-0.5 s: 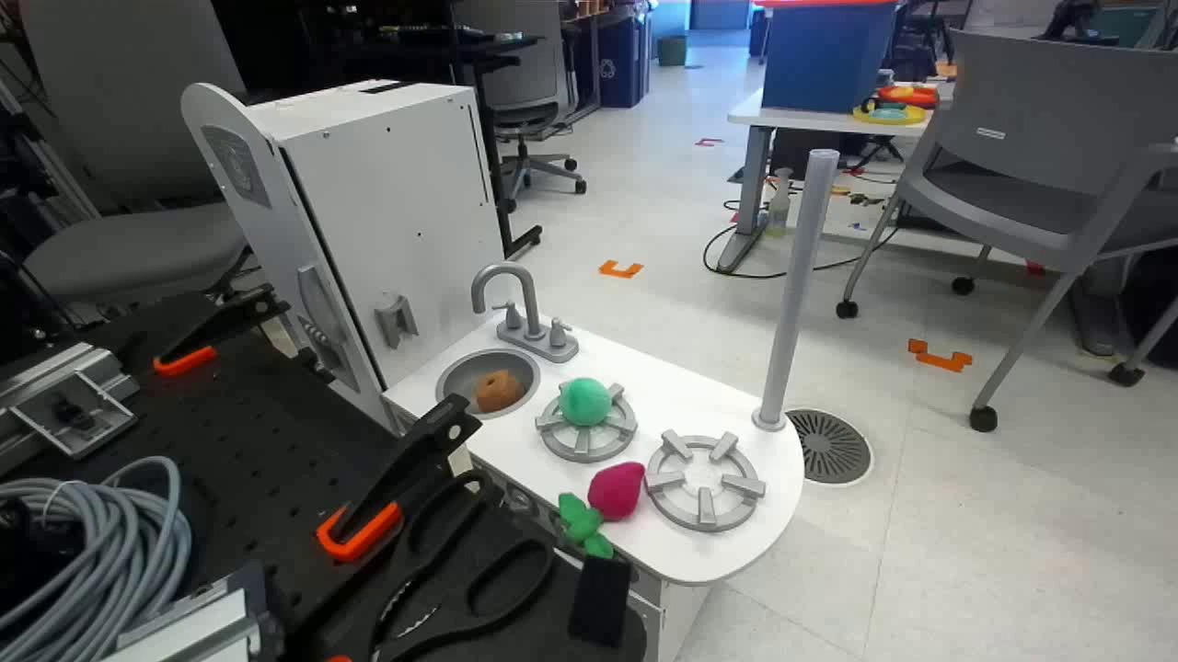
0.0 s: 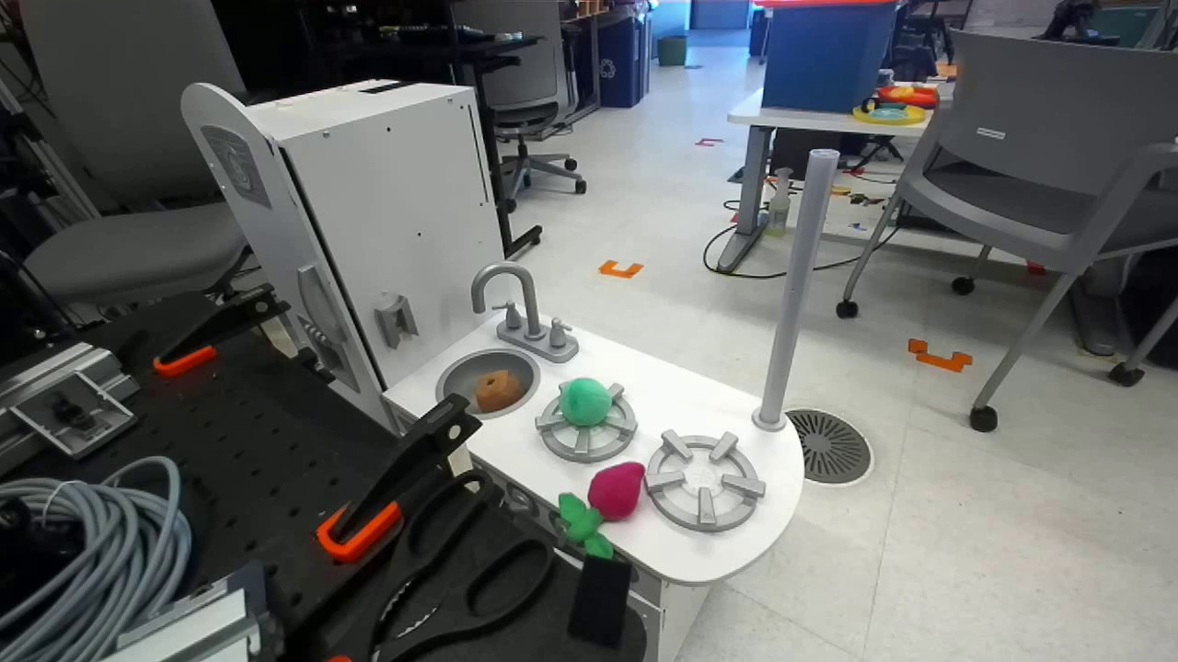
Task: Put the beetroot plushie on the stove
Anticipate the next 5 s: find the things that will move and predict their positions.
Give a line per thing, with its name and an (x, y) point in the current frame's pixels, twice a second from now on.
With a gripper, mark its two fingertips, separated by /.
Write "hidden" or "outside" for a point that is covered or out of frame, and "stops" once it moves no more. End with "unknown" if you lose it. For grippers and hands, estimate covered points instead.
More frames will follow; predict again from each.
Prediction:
beetroot plushie: (604, 504) (604, 504) (604, 504) (604, 504) (604, 504) (604, 504) (604, 504) (605, 494) (609, 466) (647, 439) (688, 439)
gripper: outside outside outside (516, 63)/(451, 67) (564, 256)/(499, 232) (608, 411)/(548, 375) (650, 498)/(592, 462) (639, 504)/(599, 481) (626, 476)/(616, 469) (679, 427)/(672, 422) (727, 426)/(721, 420)

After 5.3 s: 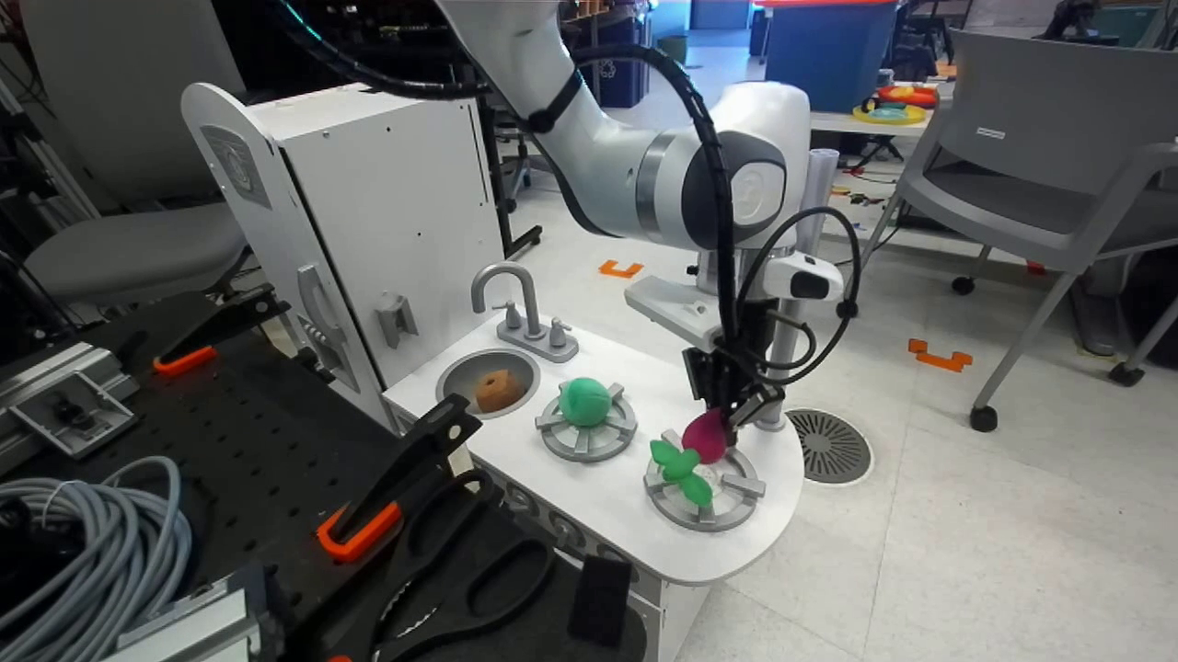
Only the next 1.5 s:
beetroot plushie: (694, 452) (697, 467) (699, 483) (701, 495)
gripper: (726, 447)/(719, 442) (734, 481)/(728, 477) (750, 479)/(718, 459) (737, 456)/(690, 427)

